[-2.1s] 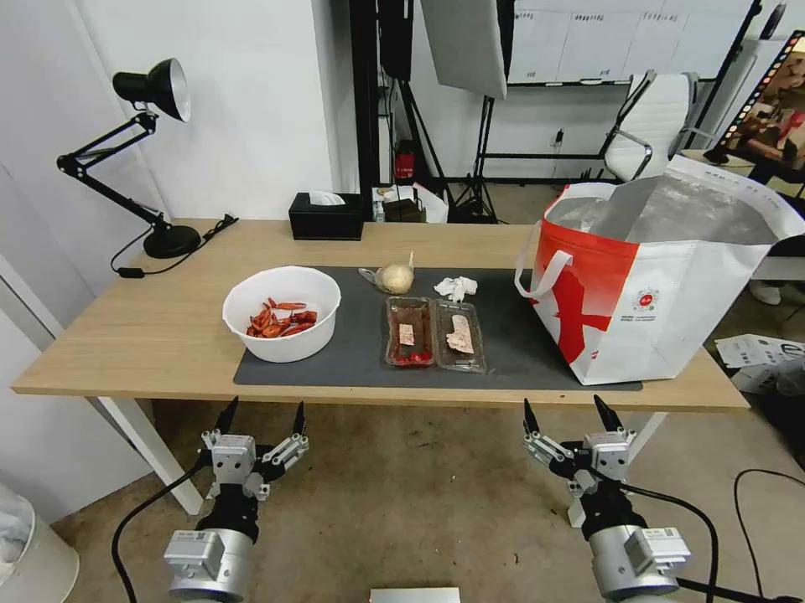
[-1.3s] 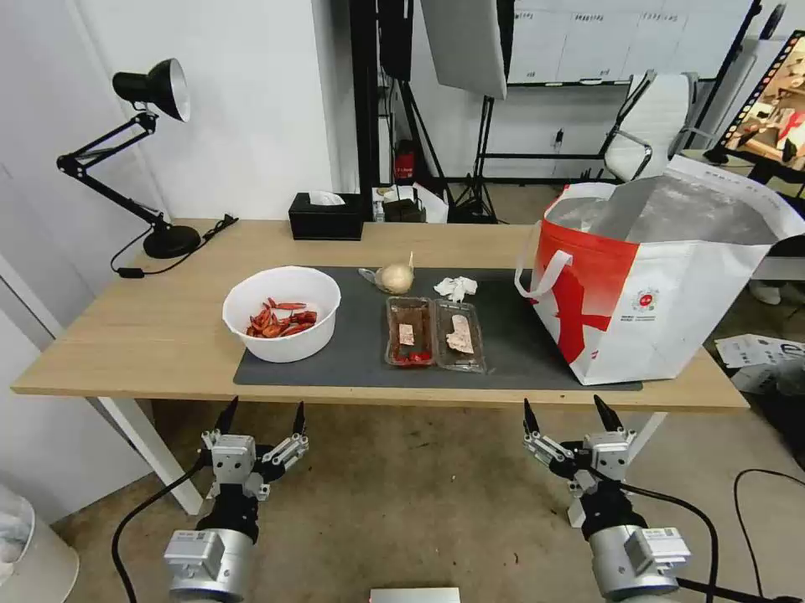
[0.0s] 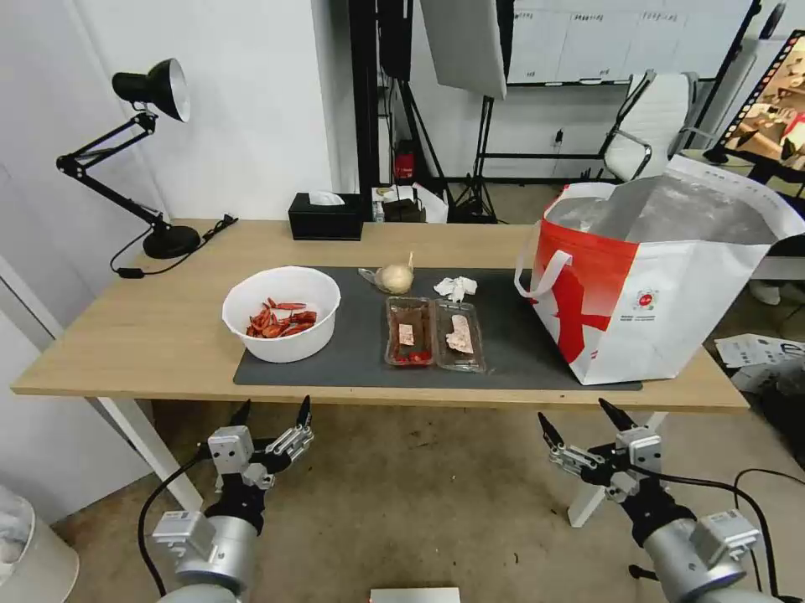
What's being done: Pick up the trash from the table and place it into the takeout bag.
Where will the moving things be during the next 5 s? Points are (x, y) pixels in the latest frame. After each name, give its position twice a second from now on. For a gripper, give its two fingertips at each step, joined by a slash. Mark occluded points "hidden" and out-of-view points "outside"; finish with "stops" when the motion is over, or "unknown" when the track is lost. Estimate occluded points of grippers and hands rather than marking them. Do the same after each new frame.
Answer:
clear plastic food box: (434, 334) (434, 334) (434, 334) (434, 334) (434, 334) (434, 334) (434, 334) (434, 334) (432, 333) (427, 330) (419, 325)
robot's right gripper: (603, 403)/(542, 416) (597, 405)/(538, 412) (578, 400)/(531, 390) (526, 392)/(501, 363) (500, 377)/(476, 343) (491, 381)/(465, 345) (488, 389)/(460, 352) (477, 381)/(449, 344) (466, 375)/(438, 338) (458, 371)/(433, 333) (456, 342)/(433, 307)

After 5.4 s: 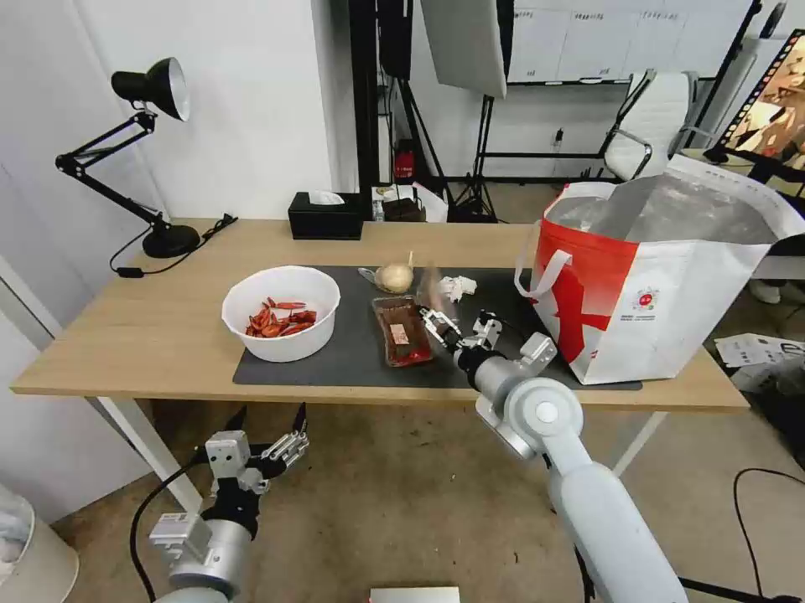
clear plastic food box: (413, 322) (408, 325) (403, 328) (402, 329) (402, 329) (403, 329) (404, 329) (405, 329) (405, 329) (407, 329) (410, 305)
robot's left gripper: (243, 410)/(304, 405) (241, 410)/(302, 405) (235, 408)/(297, 401) (257, 398)/(313, 391) (309, 381)/(347, 367) (347, 360)/(380, 342) (370, 351)/(404, 332) (374, 349)/(407, 328) (382, 345)/(409, 327) (393, 340)/(402, 334) (398, 331)/(399, 331)
robot's right gripper: (442, 339)/(416, 308) (425, 345)/(397, 314) (427, 270)/(393, 256) (398, 294)/(387, 301) (393, 303)/(393, 303) (401, 308)/(401, 308) (407, 311)/(407, 311) (406, 311)/(406, 311) (402, 308)/(402, 308) (404, 308)/(404, 308) (424, 274)/(423, 274)

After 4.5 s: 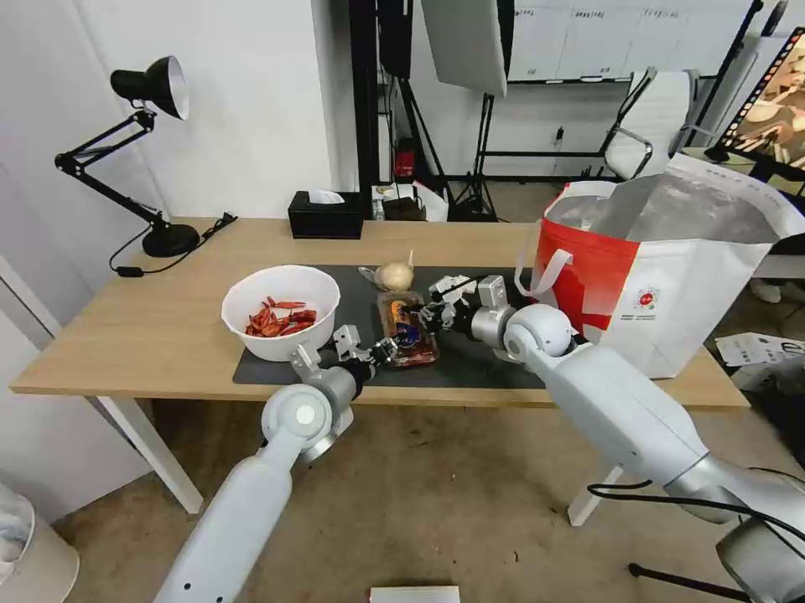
clear plastic food box: (407, 329) (410, 305) (427, 261) (515, 154) (649, 131) hidden hidden hidden hidden hidden hidden
robot's left gripper: (393, 340)/(402, 334) (398, 331)/(399, 331) (402, 275)/(402, 275) (500, 165)/(500, 165) (619, 148)/(620, 148) (622, 159)/(643, 175) (516, 183)/(566, 215) (384, 288)/(435, 312) (284, 391)/(340, 406) (281, 389)/(337, 402) (276, 386)/(333, 398)
robot's right gripper: (404, 308)/(404, 308) (424, 274)/(423, 274) (511, 317)/(483, 323) (579, 379)/(525, 390) (578, 389)/(522, 398) (579, 390)/(524, 399) (586, 382)/(530, 390) (591, 377)/(533, 384) (596, 408)/(536, 414) (586, 413)/(528, 419) (525, 360)/(476, 369)

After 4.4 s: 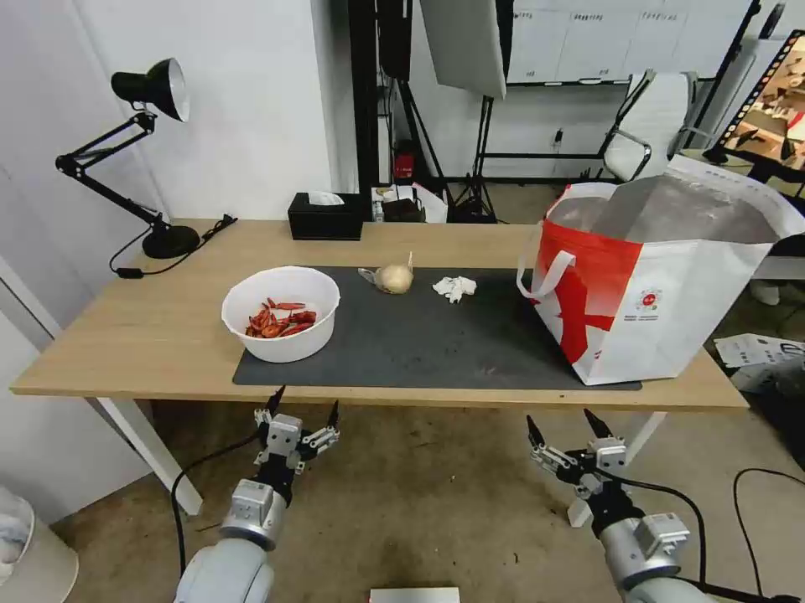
crumpled white tissue: (455, 288) (455, 288) (455, 288) (455, 288) hidden (455, 288) (459, 285) (464, 279) (469, 274) (499, 219) (602, 165)
robot's left gripper: (282, 389)/(337, 403) (277, 387)/(333, 399) (270, 384)/(327, 396) (265, 386)/(322, 397) (264, 384)/(320, 395) (265, 385)/(322, 396) (267, 387)/(324, 398) (271, 388)/(327, 400) (279, 389)/(334, 401) (276, 390)/(332, 402) (283, 389)/(339, 401)
robot's right gripper: (588, 413)/(530, 418) (544, 377)/(492, 385) (466, 302)/(423, 309) (471, 267)/(427, 265) (472, 277)/(430, 276) (479, 280)/(438, 281) (483, 290)/(442, 290) (473, 288)/(452, 287) (466, 277)/(465, 277) (479, 237)/(479, 237) (597, 155)/(597, 155)

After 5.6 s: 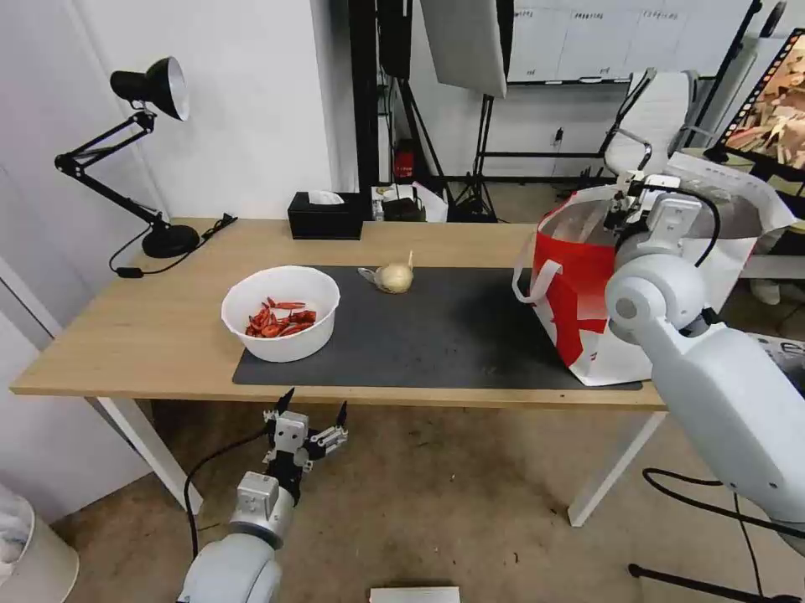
robot's left gripper: (290, 391)/(345, 403) (292, 394)/(347, 406) (290, 387)/(347, 398) (289, 384)/(346, 393) (289, 397)/(345, 406) (289, 399)/(345, 409) (292, 397)/(348, 408) (289, 400)/(346, 410) (283, 403)/(340, 411) (272, 401)/(329, 409) (263, 398)/(322, 406)
robot's right gripper: (646, 197)/(623, 193) (666, 194)/(607, 186) (608, 200)/(550, 194) (586, 307)/(529, 311) (584, 403)/(526, 407) (578, 407)/(521, 411) (536, 354)/(482, 360) (478, 284)/(431, 293) (416, 246)/(375, 254) (413, 263)/(375, 274) (411, 264)/(380, 274)

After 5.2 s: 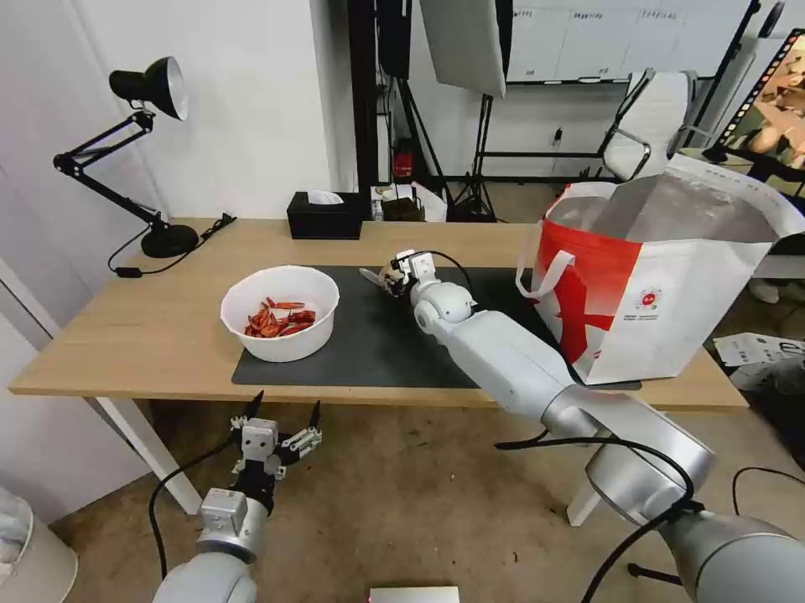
plastic-wrapped round beige food: (392, 278) (395, 269) (433, 208) (569, 169) (637, 189) hidden hidden hidden hidden hidden hidden
robot's left gripper: (260, 394)/(319, 403) (260, 395)/(320, 403) (259, 391)/(320, 399) (271, 390)/(331, 400) (281, 393)/(341, 404) (283, 395)/(343, 406) (284, 393)/(344, 405) (287, 389)/(347, 400) (275, 394)/(335, 403) stops
robot's right gripper: (410, 269)/(388, 276) (396, 282)/(394, 282) (427, 208)/(426, 208) (612, 144)/(610, 144) (648, 188)/(646, 188) (670, 196)/(637, 197) (682, 200)/(613, 201) (618, 209)/(557, 213) (574, 302)/(518, 316) (593, 388)/(536, 395) (590, 392)/(535, 398)

